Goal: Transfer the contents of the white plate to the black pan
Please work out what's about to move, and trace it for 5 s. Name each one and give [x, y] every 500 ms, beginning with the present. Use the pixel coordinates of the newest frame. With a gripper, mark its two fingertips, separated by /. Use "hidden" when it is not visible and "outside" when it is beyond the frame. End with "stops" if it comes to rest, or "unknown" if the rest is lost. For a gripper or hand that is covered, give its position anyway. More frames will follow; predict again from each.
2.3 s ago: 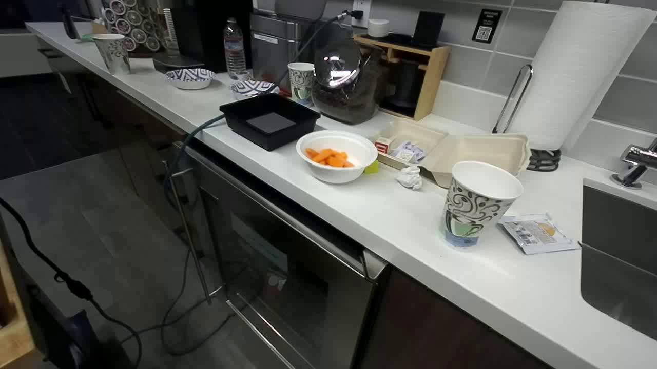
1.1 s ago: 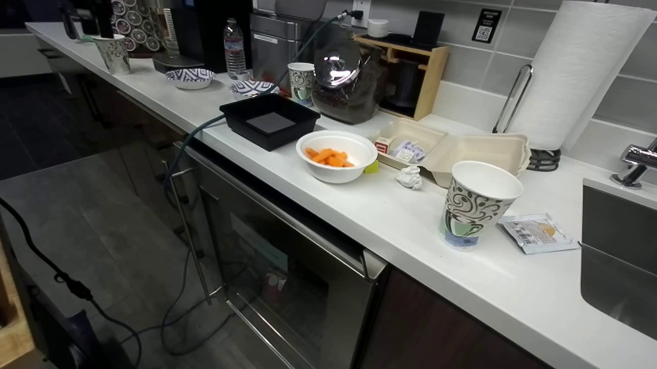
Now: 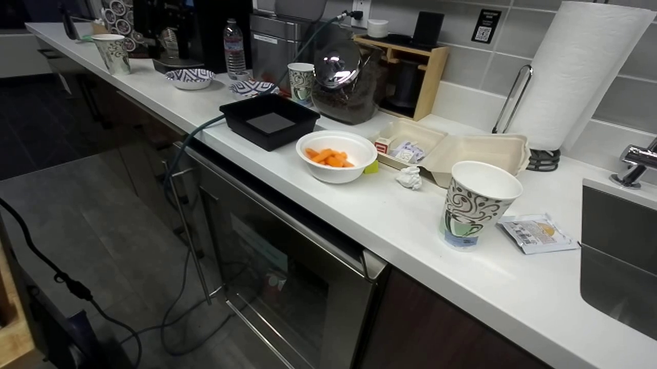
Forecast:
blue-patterned white paper bowl: [253, 90] [253, 90] [253, 90] [253, 90] [253, 90] [253, 90] [253, 90] [255, 90] [251, 85] [230, 74] [239, 70]
gripper: [158, 60]/[185, 60] [184, 71]/[211, 72] [198, 77]/[225, 70] [200, 97]/[227, 84] [212, 106]/[238, 89] [211, 99]/[236, 81] [228, 96]/[249, 78] [240, 102]/[249, 94] [238, 92]/[239, 91] [214, 81]/[215, 81] [210, 76]/[211, 75]

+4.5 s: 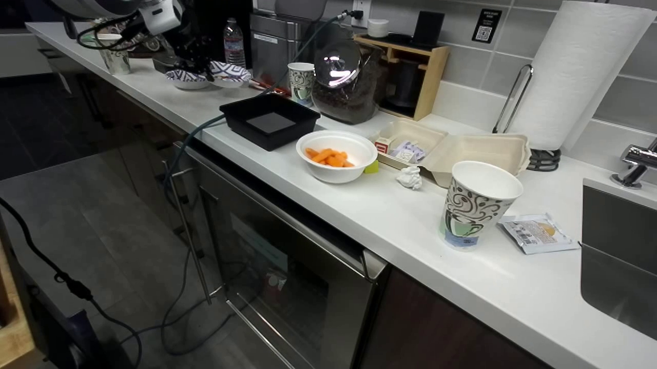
blue-patterned white paper bowl: [228, 74] [240, 70] [248, 59] [247, 65] [264, 76] [266, 58] [265, 42] [261, 41] [254, 42] [235, 45] [216, 48]
gripper: [212, 81]/[213, 80] [211, 75]/[212, 74] [219, 54]/[220, 54] [224, 56]/[225, 56] [243, 73]/[244, 73] [251, 28]/[251, 28] [249, 16]/[250, 17] [253, 19]/[253, 20] [230, 20]/[231, 21] [195, 44]/[196, 44] [174, 48]/[175, 49]

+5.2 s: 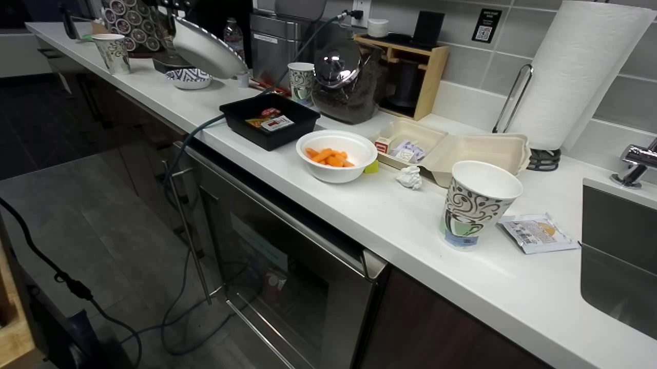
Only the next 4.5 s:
blue-patterned white paper bowl: [208, 49] [203, 45] [197, 40] [222, 49] [246, 41] [233, 45] [224, 71] [230, 79] [235, 88] [239, 93]
gripper: [175, 34]/[176, 34] [168, 6]/[169, 6] [169, 31]/[170, 31] [194, 45]/[195, 45] [223, 40]/[224, 40] [213, 49]/[213, 49] [202, 69]/[203, 69] [206, 75]/[206, 75] [211, 89]/[218, 85] [202, 45]/[223, 29]

